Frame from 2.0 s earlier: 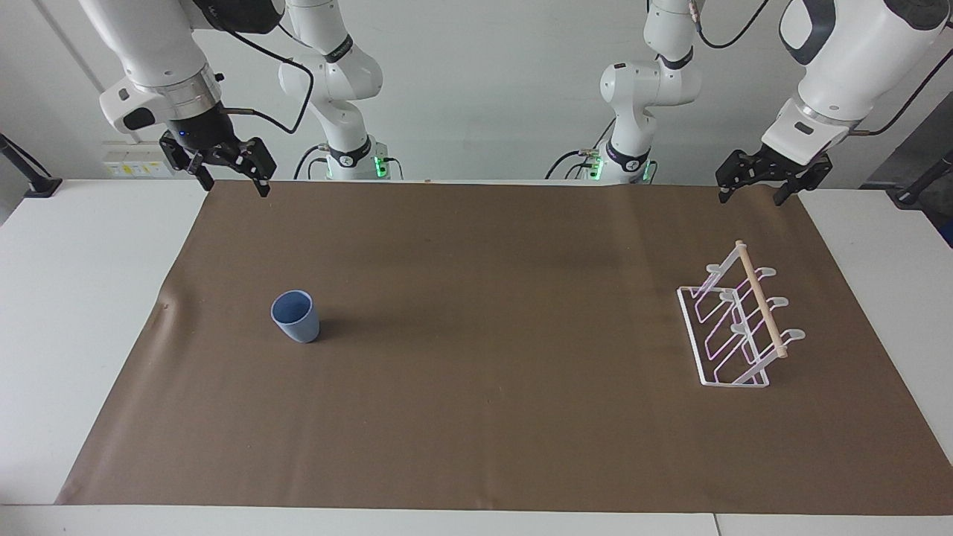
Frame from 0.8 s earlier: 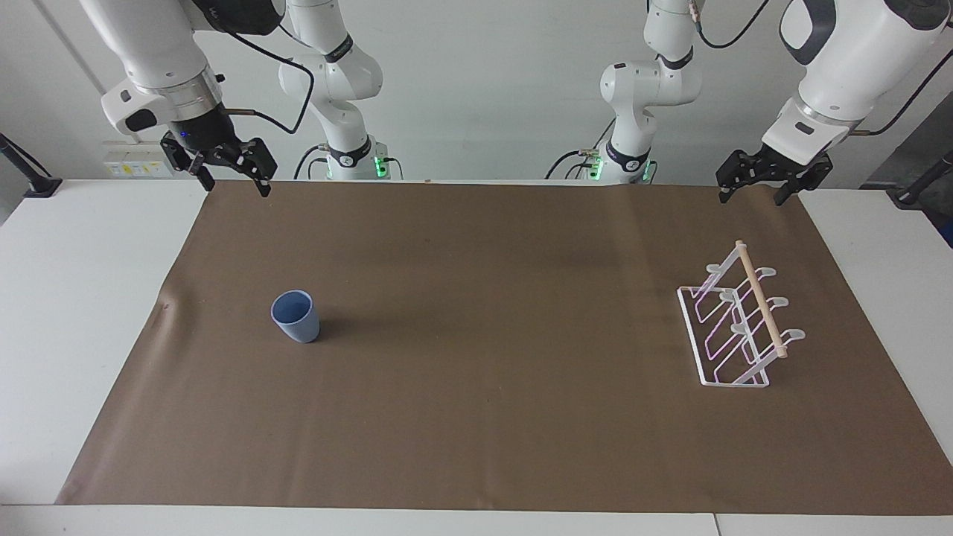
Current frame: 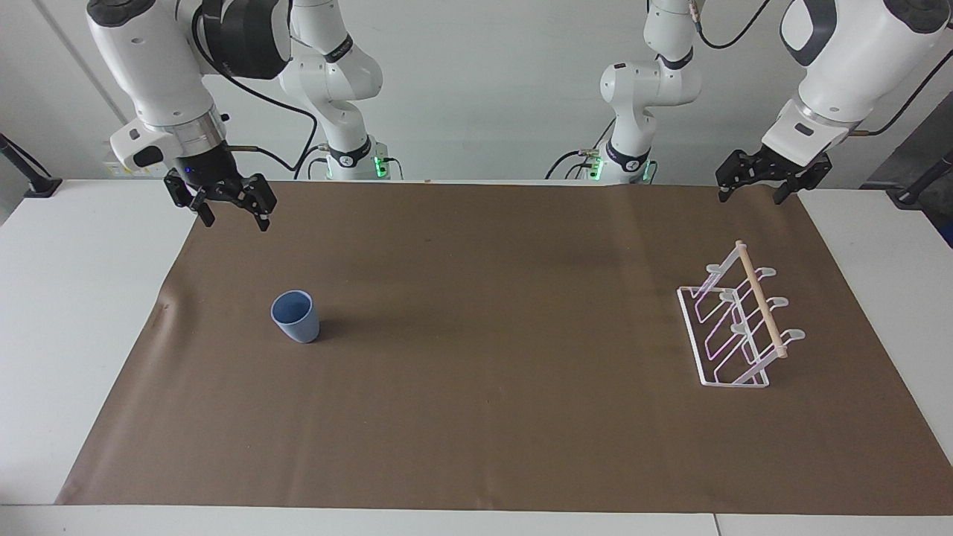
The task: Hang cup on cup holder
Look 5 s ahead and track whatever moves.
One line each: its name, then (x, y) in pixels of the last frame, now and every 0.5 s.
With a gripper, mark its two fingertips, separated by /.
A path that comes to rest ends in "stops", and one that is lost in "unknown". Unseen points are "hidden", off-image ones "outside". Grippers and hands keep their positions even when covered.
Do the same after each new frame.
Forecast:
blue cup: (295, 316) (295, 316) (295, 316) (295, 316) (295, 316) (295, 320) (296, 320) (324, 312) (365, 287) (394, 241) (424, 206)
robot's left gripper: (726, 197)/(777, 199) (726, 197)/(777, 199) (726, 197)/(777, 199) (726, 197)/(777, 199) (726, 197)/(777, 198) (726, 197)/(777, 198) (726, 197)/(777, 198) (726, 197)/(777, 198) (723, 197)/(773, 199) (691, 197)/(730, 194) (657, 204)/(673, 189)
robot's right gripper: (212, 222)/(263, 226) (215, 276)/(265, 275) (227, 311)/(276, 305) (244, 322)/(290, 313) (251, 324)/(291, 316) (272, 323)/(276, 322) (271, 322)/(274, 321) (298, 316)/(300, 315) (344, 294)/(345, 293) (377, 248)/(377, 247) (392, 215)/(392, 213)

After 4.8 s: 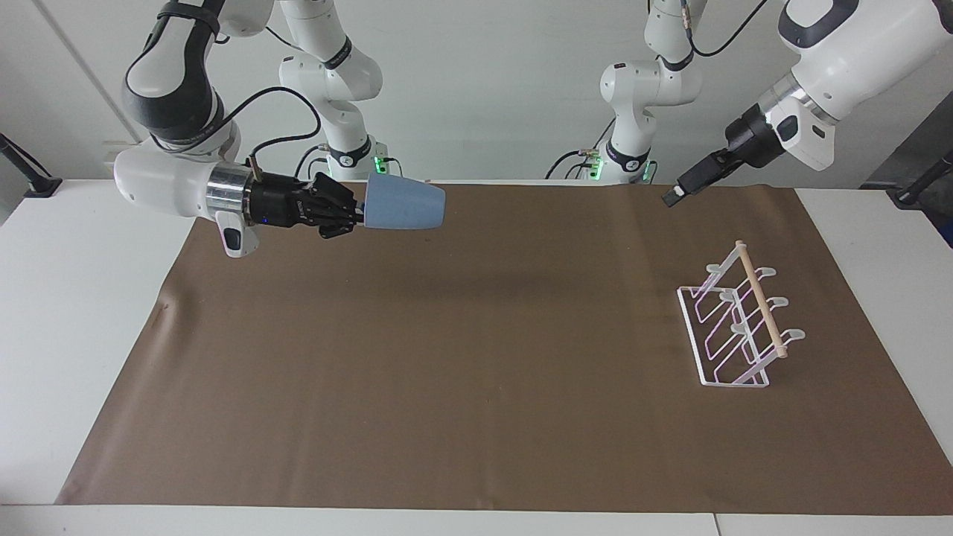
blue cup: (404, 203) (466, 213) (499, 214) (496, 216) (496, 216) (495, 216) (494, 216) (505, 225) (542, 237) (617, 260) (677, 280)
robot's left gripper: (670, 201)/(693, 190) (614, 204)/(622, 183) (590, 217)/(572, 183) (559, 234)/(538, 192) (528, 244)/(509, 201) (512, 239)/(497, 202) (511, 239)/(500, 206) (522, 246)/(513, 215) (557, 256)/(552, 227) (638, 281)/(633, 253) (688, 295)/(688, 267)
robot's right gripper: (384, 218)/(384, 216) (444, 225)/(444, 223) (474, 225)/(474, 224) (473, 226)/(473, 225) (472, 226)/(473, 225) (471, 227)/(472, 226) (471, 227)/(471, 226) (469, 231)/(473, 220) (453, 242)/(462, 227) (390, 271)/(423, 251) (321, 292)/(368, 278)

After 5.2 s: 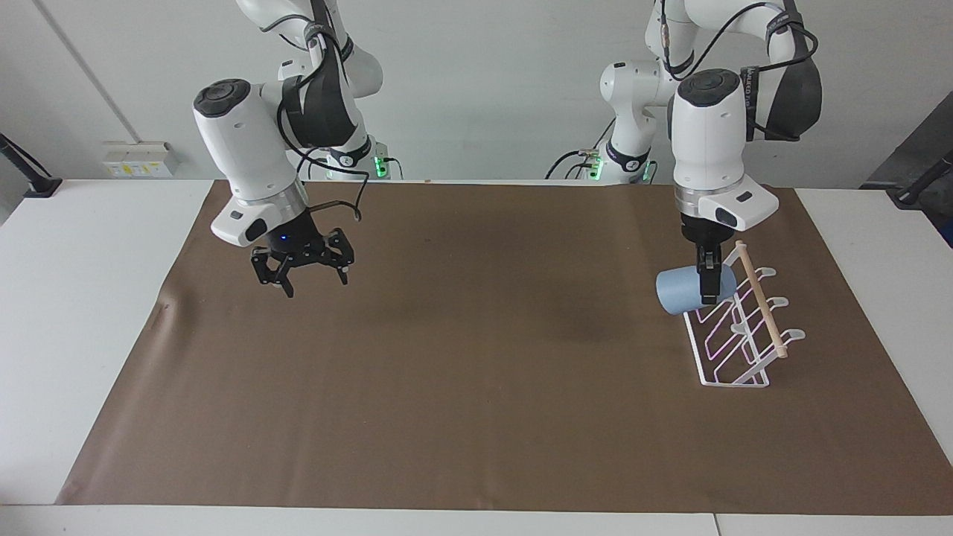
blue cup: (695, 287) (734, 302) (764, 307) (752, 324) (722, 344) stops
robot's left gripper: (709, 300)/(707, 272) (753, 313)/(747, 284) (788, 318)/(779, 287) (776, 335)/(771, 304) (767, 339)/(763, 301) (746, 338)/(750, 300) (726, 312)/(743, 277) (711, 261)/(755, 242) (721, 231)/(772, 227) (722, 207)/(773, 207) (725, 206)/(775, 207)
robot's right gripper: (295, 293)/(344, 281) (237, 277)/(291, 270) (196, 223)/(252, 220) (195, 206)/(249, 208) (194, 201)/(246, 204) (202, 201)/(253, 206) stops

